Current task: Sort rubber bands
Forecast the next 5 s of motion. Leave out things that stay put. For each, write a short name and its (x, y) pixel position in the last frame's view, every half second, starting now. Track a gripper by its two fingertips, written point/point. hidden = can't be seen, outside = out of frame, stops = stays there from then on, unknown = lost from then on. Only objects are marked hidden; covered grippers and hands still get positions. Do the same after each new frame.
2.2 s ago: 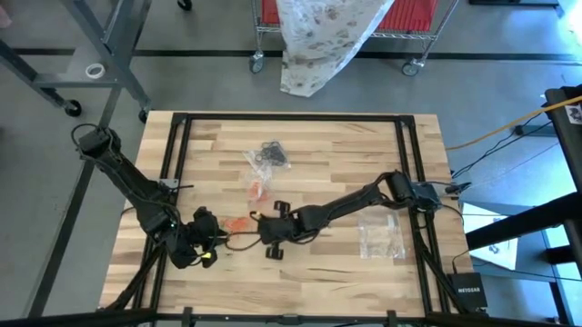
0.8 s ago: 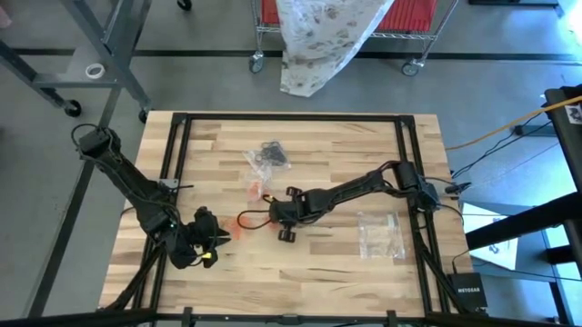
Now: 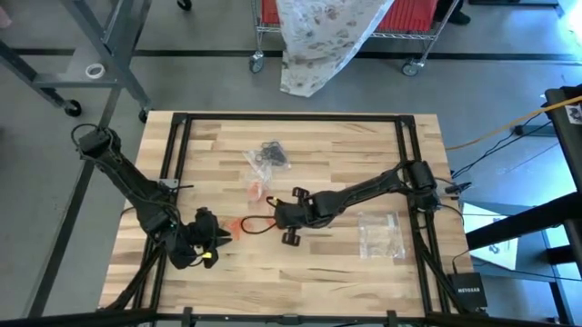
robot's left gripper: (231, 235)/(232, 239) (231, 235)/(232, 240) (233, 233)/(234, 238) (233, 233)/(234, 238) (233, 233)/(234, 237) (233, 233)/(234, 237) (237, 224)/(239, 228) (241, 198)/(243, 202) (247, 199)/(250, 202) (252, 201)/(254, 204) (245, 198)/(247, 201)
robot's right gripper: (284, 218)/(284, 217) (285, 219)/(287, 211) (288, 219)/(288, 218) (300, 218)/(300, 218) (278, 212)/(278, 212) (269, 199)/(269, 199) (267, 193)/(267, 193) (266, 195)/(266, 195) (264, 193)/(264, 193) (262, 185)/(262, 185) (260, 200)/(260, 200)

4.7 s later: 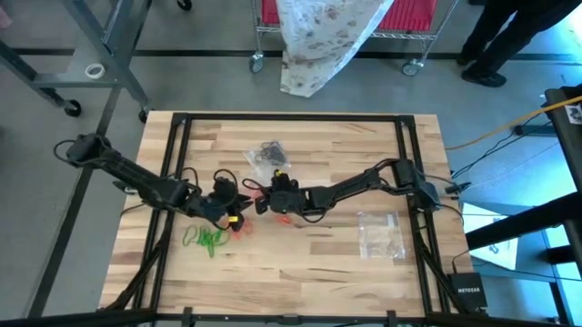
robot's left gripper: (251, 199)/(253, 203) (242, 197)/(244, 200) (238, 195)/(240, 198) (246, 201)/(248, 204) (248, 203)/(249, 206) (248, 205)/(249, 208) (241, 205)/(242, 208) (241, 202)/(242, 205) stops
robot's right gripper: (262, 187)/(262, 187) (259, 203)/(259, 203) (258, 200)/(258, 200) (258, 190)/(258, 190) (256, 189)/(256, 189) (251, 192)/(260, 186) (254, 195)/(263, 187) (256, 205)/(263, 195) (258, 210)/(263, 198) (258, 217)/(261, 205) (257, 219)/(260, 208)

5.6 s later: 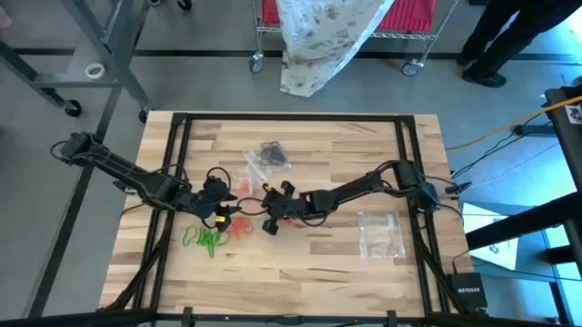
robot's left gripper: (238, 199)/(241, 208) (238, 198)/(241, 207) (237, 187)/(243, 195) (234, 178)/(240, 185) (245, 187)/(250, 194) (248, 187)/(252, 194) (243, 194)/(247, 202) (244, 204)/(248, 213) (250, 195)/(256, 204) (249, 191)/(255, 200) (247, 191)/(247, 191)
robot's right gripper: (263, 207)/(263, 207) (259, 200)/(259, 200) (254, 196)/(255, 196) (254, 190)/(254, 190) (250, 191)/(250, 191) (250, 194)/(252, 187) (267, 202)/(269, 192) (266, 210)/(269, 200) stops

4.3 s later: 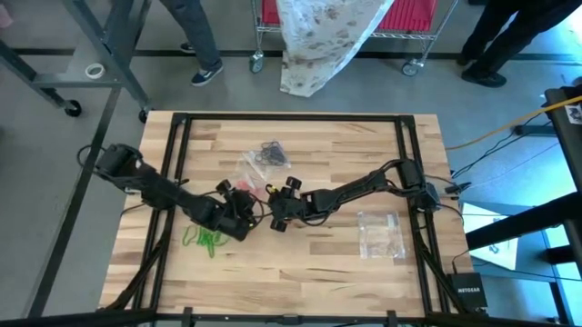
clear plastic bag with orange bands: (247, 180) (247, 183) (246, 203) (247, 217) (250, 218) (253, 216) (251, 218) (249, 219) (249, 211) (248, 199) (246, 197)
robot's left gripper: (250, 192)/(255, 200) (247, 188)/(249, 191) (248, 201)/(248, 201) (244, 212)/(244, 212) (248, 214)/(248, 214) (250, 215)/(250, 215) (248, 212)/(248, 212) (248, 206)/(248, 206) (245, 193)/(245, 193) (241, 186)/(241, 186) (235, 186)/(235, 186)
robot's right gripper: (271, 205)/(275, 195) (270, 205)/(274, 195) (267, 221)/(270, 210) (265, 246)/(263, 234) (264, 234)/(262, 223) (268, 226)/(267, 223) (266, 227)/(266, 227) (262, 224)/(262, 224) (266, 218)/(266, 218) (258, 204)/(258, 204) (259, 200)/(260, 198)

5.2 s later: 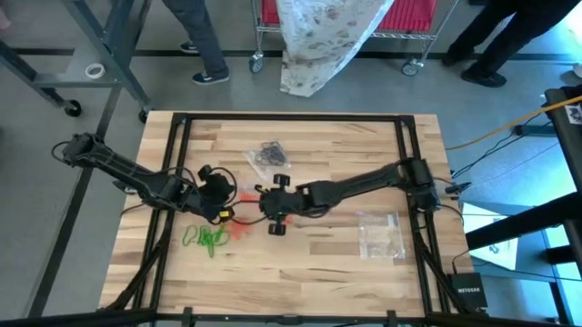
clear plastic bag with orange bands: (246, 196) (241, 198) (242, 200) (244, 201) (248, 203) (252, 206) (253, 207) (252, 204) stops
orange rubber band: (285, 218) hidden (285, 218) (282, 218) (282, 217) (282, 217) (282, 217) (282, 217) hidden hidden (257, 216)
robot's left gripper: (236, 187)/(236, 187) (237, 190)/(237, 190) (239, 193)/(239, 193) (240, 193)/(241, 193) (241, 195)/(241, 195) stops
robot's right gripper: (263, 209)/(264, 201) (281, 218)/(282, 208) (283, 209)/(286, 203) (285, 208)/(285, 207) (265, 204)/(265, 203) (246, 197)/(246, 197) (249, 202)/(250, 201) (265, 206)/(267, 196) (281, 223)/(282, 214) (282, 224)/(283, 219) (266, 216)/(266, 215)

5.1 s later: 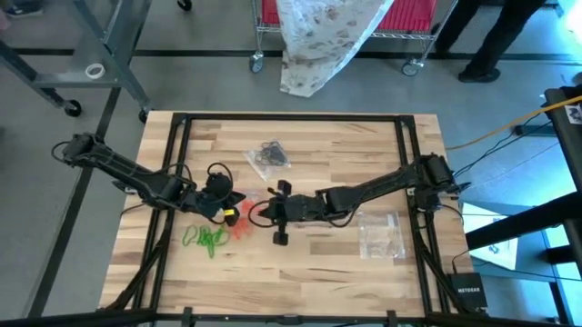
clear plastic bag with orange bands: (249, 203) (252, 202) (253, 203) (246, 203) (238, 198) (238, 197) (238, 197) (241, 200) (244, 202) (246, 204) (243, 197)
orange rubber band: (257, 216) (254, 205) (254, 206) (245, 207) (238, 201) (238, 199) (238, 199) (241, 202) (243, 204) (246, 207) (243, 200)
robot's left gripper: (245, 196)/(245, 196) (247, 196)/(247, 196) (246, 196)/(246, 196) (241, 196)/(241, 196) (233, 190)/(233, 190) (233, 188)/(233, 188) (233, 188)/(233, 188) (233, 189)/(233, 189) (243, 197)/(243, 197) (243, 197)/(243, 197) (238, 188)/(238, 188)
robot's right gripper: (259, 213)/(259, 213) (251, 205)/(251, 204) (251, 212)/(253, 201) (256, 227)/(257, 216) (251, 231)/(253, 221) (248, 229)/(251, 220) (254, 225)/(255, 223) (255, 230)/(255, 230) (248, 205)/(248, 204) (252, 208)/(255, 199) (256, 222)/(259, 211)

